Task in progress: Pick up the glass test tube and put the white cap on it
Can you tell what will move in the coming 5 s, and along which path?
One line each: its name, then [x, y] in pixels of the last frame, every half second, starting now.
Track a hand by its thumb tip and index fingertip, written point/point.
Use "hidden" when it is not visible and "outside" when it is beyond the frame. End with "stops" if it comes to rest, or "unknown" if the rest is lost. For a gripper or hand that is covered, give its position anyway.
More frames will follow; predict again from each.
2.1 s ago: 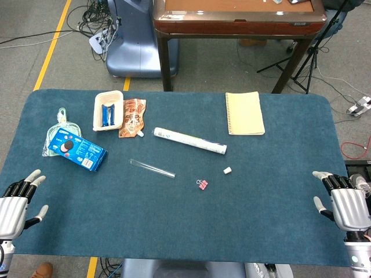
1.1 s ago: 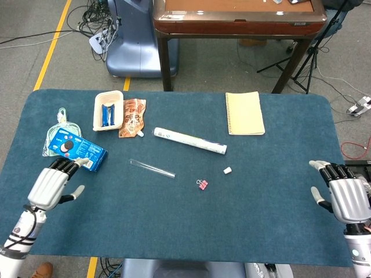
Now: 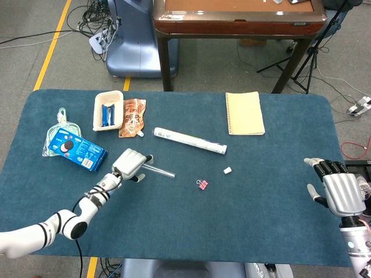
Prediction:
glass test tube: [152, 169] [152, 169] [152, 169] [151, 170] [148, 168] [141, 172] [138, 177] [137, 179] [139, 180] stops
left robot hand: [144, 175]/[151, 162] [153, 175]/[159, 163] [155, 174]/[159, 166] [154, 175]/[157, 167] [154, 173]/[154, 164] [147, 177]/[148, 168] [145, 180]/[145, 171] [144, 182]/[145, 174] [146, 185]/[146, 175] stops
right robot hand: [309, 185]/[305, 160] [313, 187]/[310, 162] [317, 189]/[313, 163] [318, 190]/[315, 164] [311, 189]/[306, 164] [283, 183]/[272, 166] [263, 176]/[251, 168] [247, 175]/[237, 168] [242, 175]/[232, 169] [238, 177]/[229, 171] [235, 175]/[226, 166]

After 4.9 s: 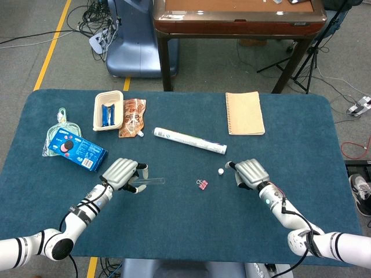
glass test tube: [139, 182] [138, 183] [136, 183] [134, 182] [134, 182] [134, 181] [136, 179] [148, 179] [156, 177] [160, 177] [161, 177]
small white cap: [221, 171] [221, 171] [221, 171] [221, 171] [221, 172] [220, 170] [216, 165] [206, 164] [197, 168] [191, 170] [188, 171]
left robot hand: [146, 186]/[146, 177] [145, 187]/[145, 178] [143, 186]/[143, 178] [142, 186]/[142, 178] [141, 185]/[142, 177] [141, 184]/[141, 176] [143, 182]/[143, 174] [156, 181]/[156, 173] [165, 180]/[165, 171] [168, 180]/[168, 171] [170, 180]/[171, 171]
right robot hand: [237, 174]/[227, 167] [229, 178]/[223, 164] [225, 178]/[219, 166] [223, 177]/[219, 167] [222, 175]/[219, 168] [221, 173]/[219, 166] [218, 169]/[215, 162] [209, 169]/[205, 160] [200, 172]/[196, 164] [193, 174]/[189, 166] [191, 175]/[187, 167]

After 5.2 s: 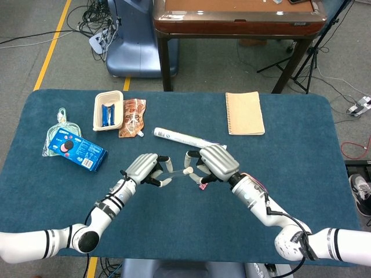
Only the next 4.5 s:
glass test tube: [162, 177] [162, 177] [163, 177] [163, 176] [159, 174] [152, 171] [152, 171] [157, 171] stops
small white cap: [188, 171] [188, 171] [187, 172] [186, 172] [185, 171] [177, 169] [176, 172] stops
left robot hand: [170, 180]/[171, 171] [171, 180]/[172, 171] [172, 180]/[172, 171] [171, 179]/[172, 171] [168, 178]/[168, 169] [158, 175]/[158, 166] [156, 175]/[156, 167] [160, 174]/[160, 167] stops
right robot hand: [191, 175]/[187, 167] [190, 175]/[187, 167] [189, 176]/[186, 168] [189, 176]/[185, 168] [191, 177]/[186, 163] [204, 178]/[195, 139] [229, 171]/[222, 130] [236, 173]/[229, 133] stops

